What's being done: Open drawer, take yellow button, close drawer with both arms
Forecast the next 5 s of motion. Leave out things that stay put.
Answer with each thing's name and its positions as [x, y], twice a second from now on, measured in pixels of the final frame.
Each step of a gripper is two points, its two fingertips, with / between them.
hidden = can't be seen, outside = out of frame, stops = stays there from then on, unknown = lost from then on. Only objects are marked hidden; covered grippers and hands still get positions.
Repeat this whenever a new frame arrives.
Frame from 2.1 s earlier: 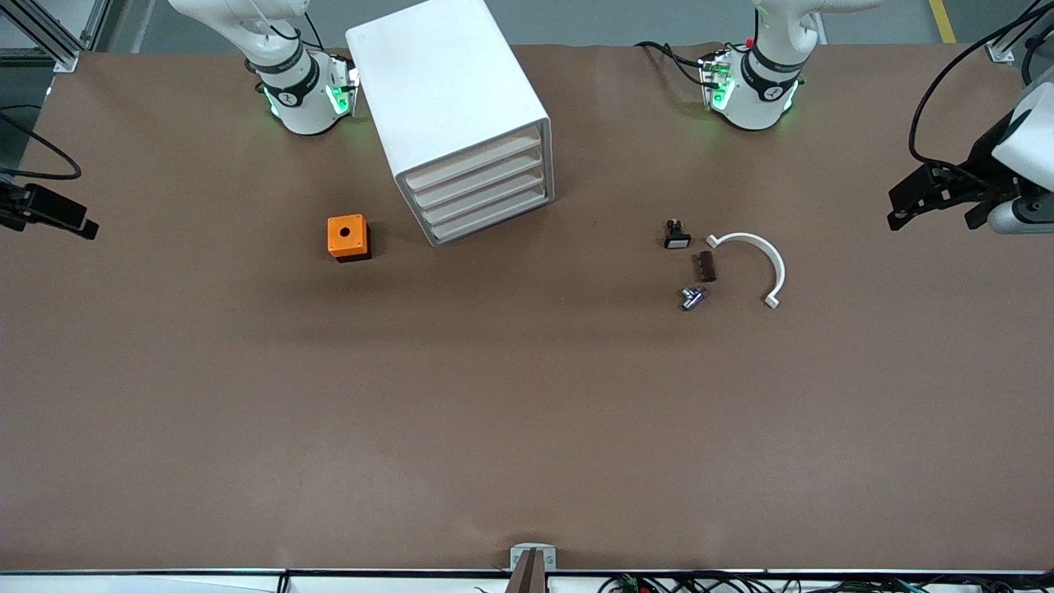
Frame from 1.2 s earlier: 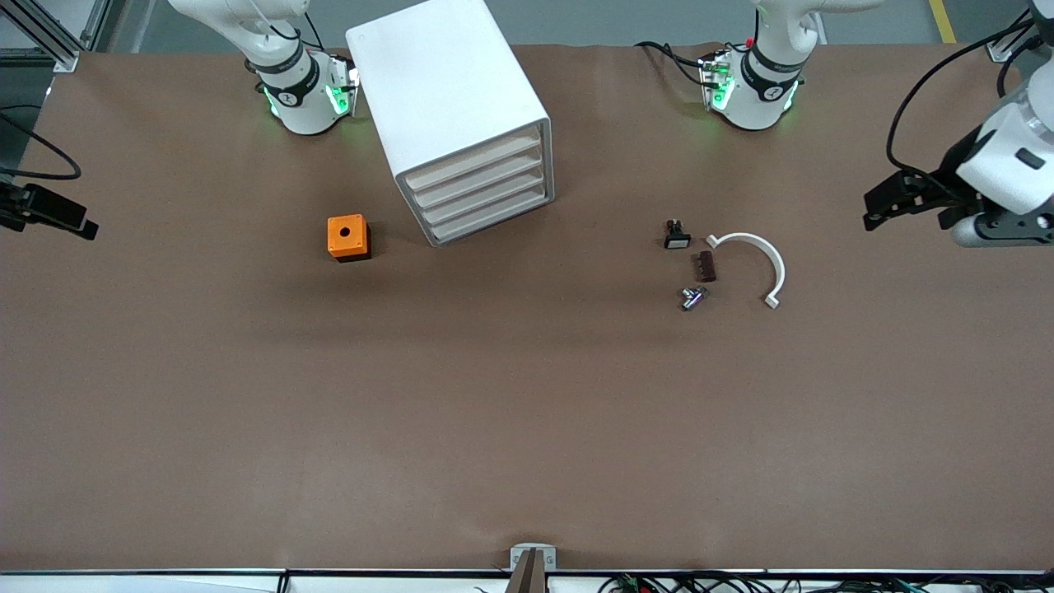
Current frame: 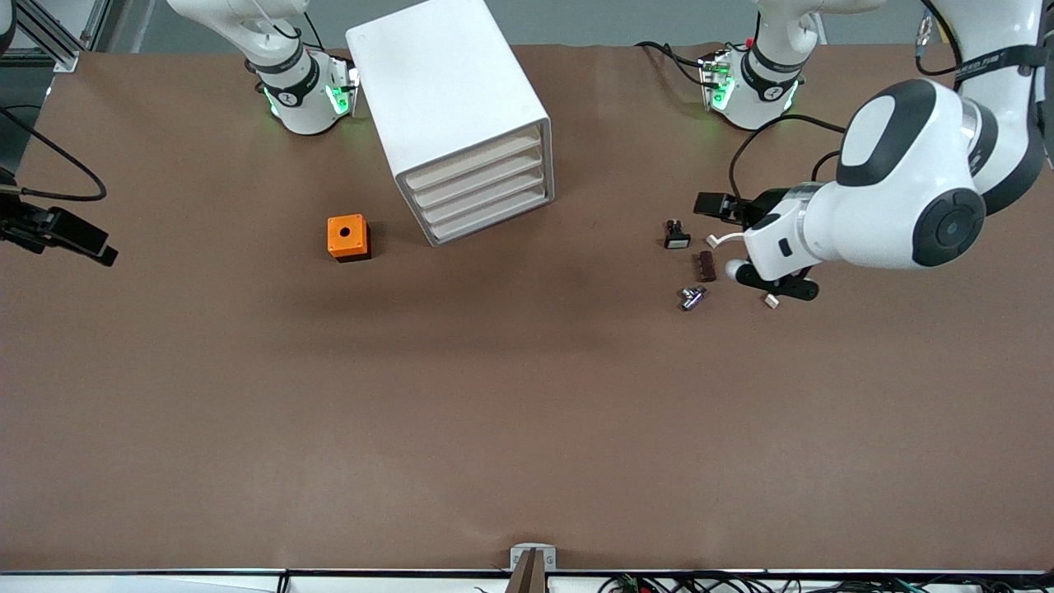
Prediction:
white top drawer: [450, 99] [450, 99] [450, 99] [450, 99] [450, 99] [450, 99] [450, 99] [451, 102] [454, 109] [474, 151] [486, 177]
yellow push button with dark body: hidden hidden hidden hidden hidden hidden hidden hidden hidden [480, 175] [493, 205]
robot's left gripper: [698, 207]/[746, 221] [635, 206]/[671, 232] [575, 201]/[598, 228] [529, 174]/[548, 201] [495, 160]/[506, 186] [476, 153]/[485, 177] [464, 153]/[470, 170] [462, 156]/[463, 159] [465, 164]/[467, 167] [484, 211]/[485, 213] [499, 241]/[500, 243]
robot's right gripper: [46, 248]/[111, 259] [66, 259]/[128, 274] [69, 263]/[129, 278] [69, 263]/[130, 278] [90, 270]/[151, 283] [117, 259]/[177, 274] [156, 246]/[213, 267] [195, 234]/[250, 260] [258, 214]/[308, 246] [327, 190]/[372, 227] [410, 183]/[443, 227]

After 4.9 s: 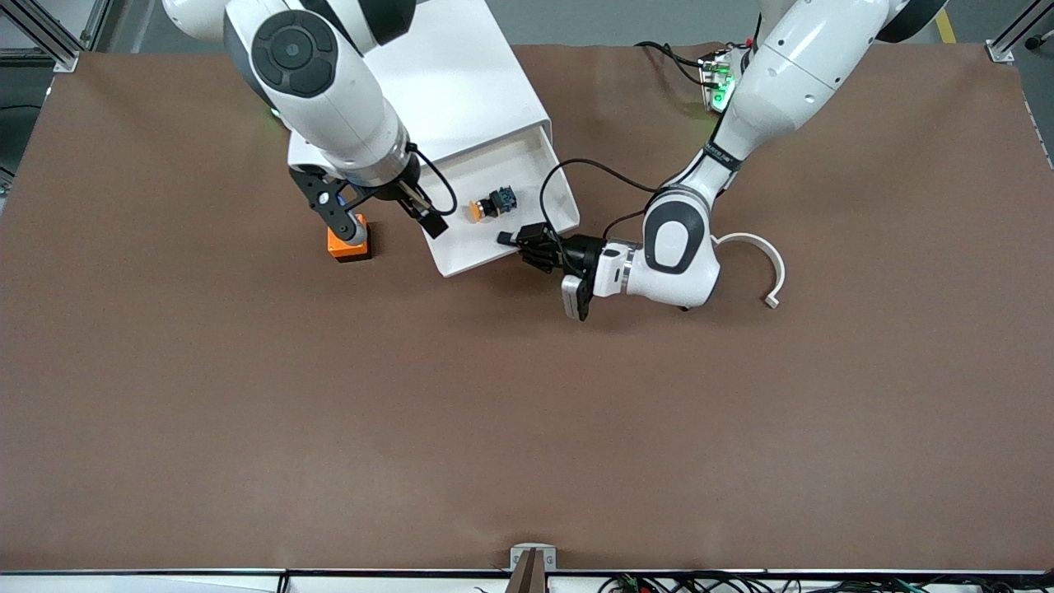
white top drawer: [486, 176] [489, 183] [501, 203] stops
yellow push button with dark body: [492, 204] [496, 208] [509, 219] [511, 226] [511, 226] [511, 226] [511, 226] [511, 228] [511, 228] [464, 228] [378, 229]
robot's left gripper: [497, 238]/[498, 240] [504, 242]/[510, 253] [532, 253]/[556, 267] [563, 267]/[594, 276] [590, 292]/[632, 298] [606, 305]/[654, 308] [620, 322]/[669, 308] [618, 322]/[665, 304] [617, 322]/[662, 304] [594, 313]/[639, 293] [554, 295]/[600, 278]
robot's right gripper: [400, 184]/[435, 226] [457, 183]/[481, 227] [465, 186]/[483, 233] [489, 187]/[507, 232] [494, 194]/[512, 239] [497, 201]/[514, 245] [501, 200]/[518, 244] [508, 203]/[523, 241] [513, 214]/[521, 233] [509, 215]/[517, 235] [421, 208]/[435, 228]

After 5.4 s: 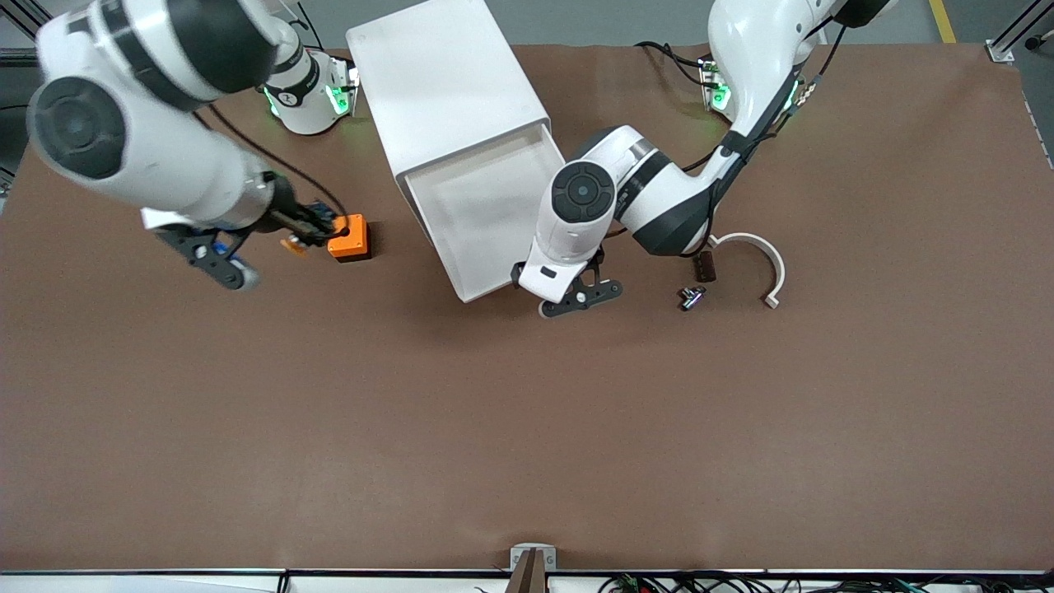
white top drawer: [502, 208] [488, 181] [468, 139] [454, 107] [450, 99] stops
yellow push button with dark body: [306, 231] [203, 264] [140, 303] [137, 320] [156, 332] [177, 338] [189, 341] stops
robot's left gripper: [529, 283]/[576, 269] [509, 267]/[554, 251] [481, 233]/[525, 219] [469, 215]/[513, 202] [457, 196]/[501, 184] [452, 189]/[496, 177] [483, 247]/[529, 232] [541, 290]/[589, 275] [616, 317]/[670, 305] [721, 321]/[781, 318] [807, 293]/[873, 291]
robot's right gripper: [308, 215]/[330, 229] [196, 250]/[220, 257] [130, 292]/[155, 295] [129, 311]/[152, 312] [149, 323]/[171, 325] [170, 332]/[190, 332] [181, 334]/[200, 335] [177, 335]/[204, 336] [127, 350]/[176, 351] [87, 317]/[146, 319] [50, 293]/[114, 296]

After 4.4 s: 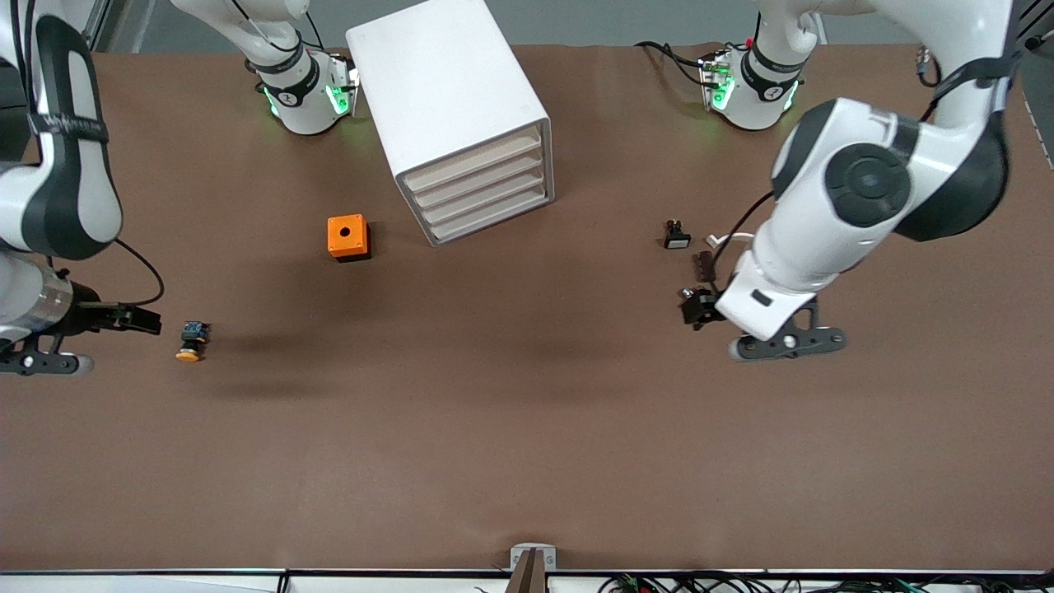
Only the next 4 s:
robot's left gripper: [695, 324]/[753, 319] [783, 302]/[848, 301] [851, 259]/[920, 254] [888, 229]/[955, 225] [921, 183]/[993, 178] [913, 181]/[984, 176] [901, 197]/[970, 191] [869, 201]/[938, 196] [871, 214]/[939, 208]
robot's right gripper: [99, 327]/[155, 329] [56, 299]/[120, 302] [26, 269]/[93, 273] [10, 253]/[80, 257] [2, 245]/[73, 249] [4, 237]/[75, 241] stops

